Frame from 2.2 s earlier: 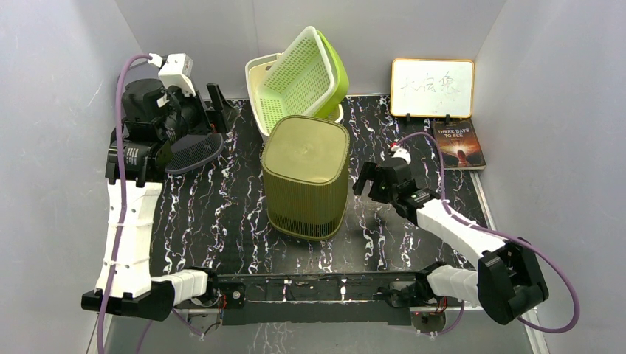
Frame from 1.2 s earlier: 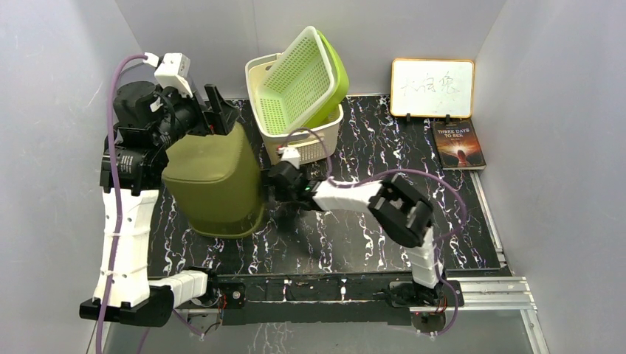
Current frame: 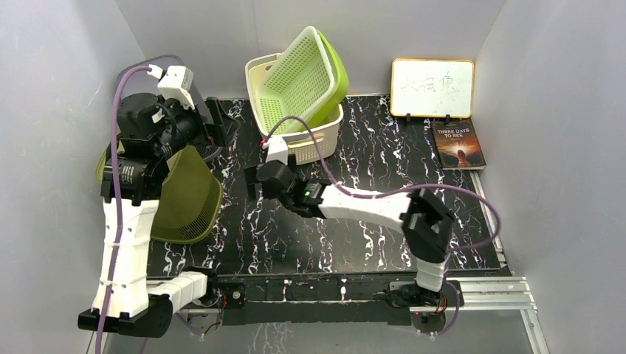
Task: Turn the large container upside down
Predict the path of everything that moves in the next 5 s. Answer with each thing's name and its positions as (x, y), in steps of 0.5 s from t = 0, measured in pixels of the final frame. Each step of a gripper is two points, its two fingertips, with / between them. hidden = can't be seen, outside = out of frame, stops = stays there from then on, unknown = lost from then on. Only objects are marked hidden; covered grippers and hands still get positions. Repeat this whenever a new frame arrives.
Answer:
white perforated basket: (295, 83) (295, 83) (295, 83) (295, 83) (295, 83) (295, 83) (294, 82) (304, 70) (329, 113) (334, 215) (340, 233)
cream laundry basket: (293, 109) (293, 109) (293, 109) (293, 109) (293, 109) (294, 109) (294, 110) (298, 121) stops
robot's left gripper: (206, 118)/(238, 122) (211, 128)/(242, 130) (211, 134)/(242, 137) (213, 142)/(244, 144) (215, 145)/(245, 148) (217, 153)/(247, 156) (216, 153)/(246, 155) (212, 153)/(242, 156) (209, 147)/(240, 149) stops
robot's right gripper: (250, 184)/(280, 176) (310, 105)/(342, 106) (309, 78)/(338, 76) (310, 77)/(335, 73) (311, 83)/(334, 79) (327, 75)/(331, 75) (328, 75)/(332, 74) (351, 43)/(356, 43) (392, 28)/(395, 29) (362, 53)/(388, 55) (338, 105)/(364, 103)

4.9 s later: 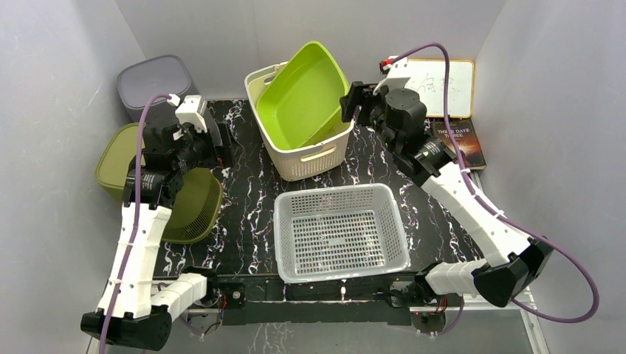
white perforated basket: (340, 233) (340, 233) (340, 233) (338, 233) (324, 237) (310, 241) (275, 234) (261, 208) (248, 222) (273, 237) (288, 250)
robot's left gripper: (212, 147)/(243, 148) (216, 146)/(246, 146) (216, 143)/(246, 143) (215, 143)/(245, 143) (214, 143)/(245, 144) (213, 145)/(243, 145) (203, 129)/(236, 131) (201, 132)/(235, 133) (201, 132)/(234, 133) (203, 132)/(236, 133) (206, 134)/(238, 135)
robot's right gripper: (341, 99)/(367, 97) (299, 206)/(322, 190) (282, 256)/(304, 235) (287, 284)/(307, 260) (312, 280)/(324, 263) (293, 269)/(296, 265) (254, 212)/(258, 209) (253, 177)/(255, 176) (252, 190)/(252, 190) (299, 201)/(300, 202) (318, 214)/(319, 216)

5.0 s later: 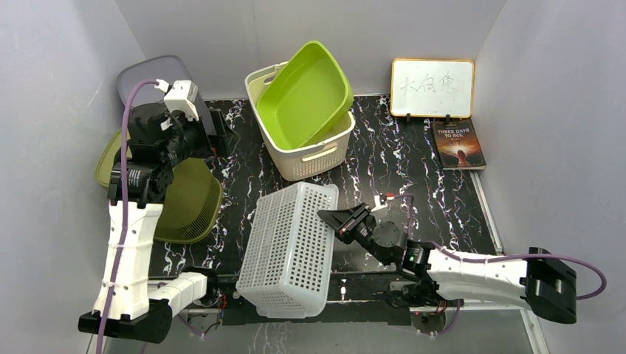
white perforated basket: (289, 250) (301, 251) (306, 256) (306, 256) (312, 250) (326, 233) (377, 218) (416, 214) (416, 214) (417, 214) (431, 217)
robot's left gripper: (206, 134)/(238, 136) (209, 138)/(241, 138) (210, 137)/(241, 137) (210, 137)/(241, 137) (210, 139)/(241, 139) (210, 141)/(241, 141) (210, 144)/(241, 145) (210, 145)/(241, 146) (212, 147)/(243, 148) (213, 150)/(243, 150) (213, 152)/(243, 152)
robot's right gripper: (319, 214)/(320, 217) (344, 222)/(350, 232) (350, 224)/(366, 236) (306, 211)/(332, 210) (281, 242)/(312, 232) (307, 204)/(336, 211) (365, 177)/(389, 195) (408, 169)/(431, 191) (379, 159)/(409, 171) (341, 181)/(371, 184) (376, 187)/(405, 196)

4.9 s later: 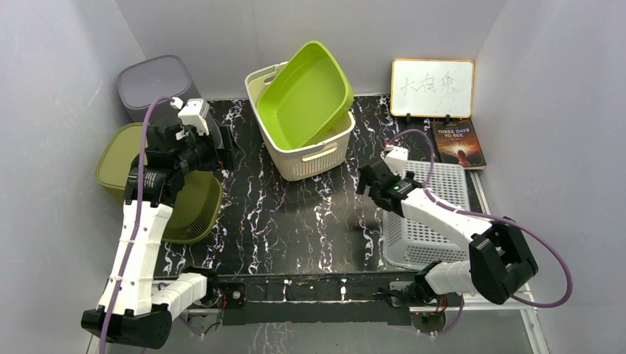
white perforated basket: (427, 216) (453, 220) stops
lime green tub: (303, 98) (303, 98) (303, 98) (303, 98) (303, 98) (304, 94) (301, 85) (306, 43) (308, 116) (304, 199) (309, 218)
robot's left gripper: (213, 152)/(243, 152) (213, 152)/(243, 153) (213, 153)/(244, 153) (214, 153)/(244, 153) (212, 155)/(243, 156) (213, 159)/(243, 160) (213, 159)/(243, 159) (199, 140)/(232, 139) (177, 109)/(213, 105) (186, 114)/(221, 109) (191, 119)/(225, 114)
robot's right gripper: (367, 186)/(397, 194) (394, 182)/(423, 194) (366, 143)/(397, 150) (338, 85)/(368, 90) (329, 84)/(350, 85) (352, 86)/(355, 86) (354, 81)/(358, 81) (390, 36)/(395, 37) (391, 109)/(396, 109) (365, 179)/(369, 177) (367, 207)/(371, 207)

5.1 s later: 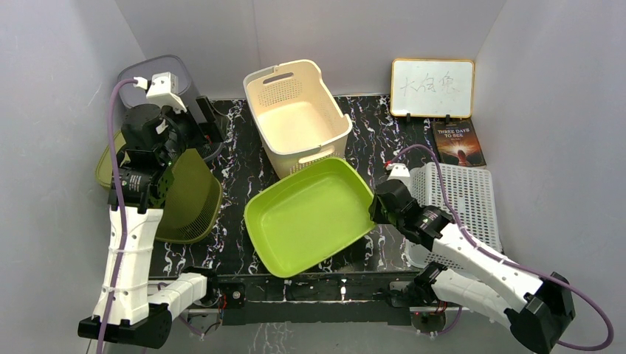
lime green tub: (311, 216) (312, 217) (312, 217) (312, 217) (310, 216) (278, 207) (255, 201) (261, 208) (253, 216) (261, 224) (269, 230)
robot's left gripper: (192, 121)/(226, 117) (193, 124)/(227, 119) (197, 127)/(230, 123) (196, 130)/(229, 126) (196, 133)/(229, 129) (190, 123)/(224, 120) (190, 124)/(224, 120) (190, 124)/(225, 121) (195, 131)/(228, 128) (200, 135)/(233, 132) (201, 133)/(233, 131)
robot's right gripper: (370, 208)/(374, 209) (363, 200)/(380, 202) (296, 240)/(313, 227) (268, 269)/(283, 252) (272, 268)/(274, 264) (240, 232)/(243, 229) (253, 225)/(254, 224) (270, 209)/(269, 209) (289, 224)/(288, 224) (309, 235)/(311, 239) (325, 253)/(334, 258)

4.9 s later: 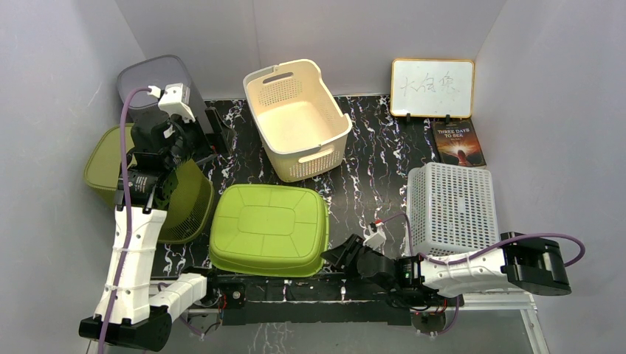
cream laundry basket: (297, 120) (297, 120) (297, 120) (297, 120) (297, 120) (298, 119) (303, 115) (295, 110) (284, 118) stops
robot's left gripper: (201, 133)/(233, 130) (202, 133)/(234, 131) (203, 120)/(235, 118) (199, 118)/(232, 116) (198, 118)/(231, 116) (200, 121)/(232, 120) (198, 123)/(231, 121) (196, 125)/(229, 124) stops
robot's right gripper: (323, 253)/(331, 258) (306, 230)/(325, 232) (271, 181)/(300, 165) (260, 137)/(279, 119) (277, 161)/(289, 142) (279, 168)/(287, 151) (268, 154)/(270, 151) (254, 132)/(257, 129) (250, 145)/(256, 142) (240, 115)/(256, 110) (242, 129)/(258, 126)

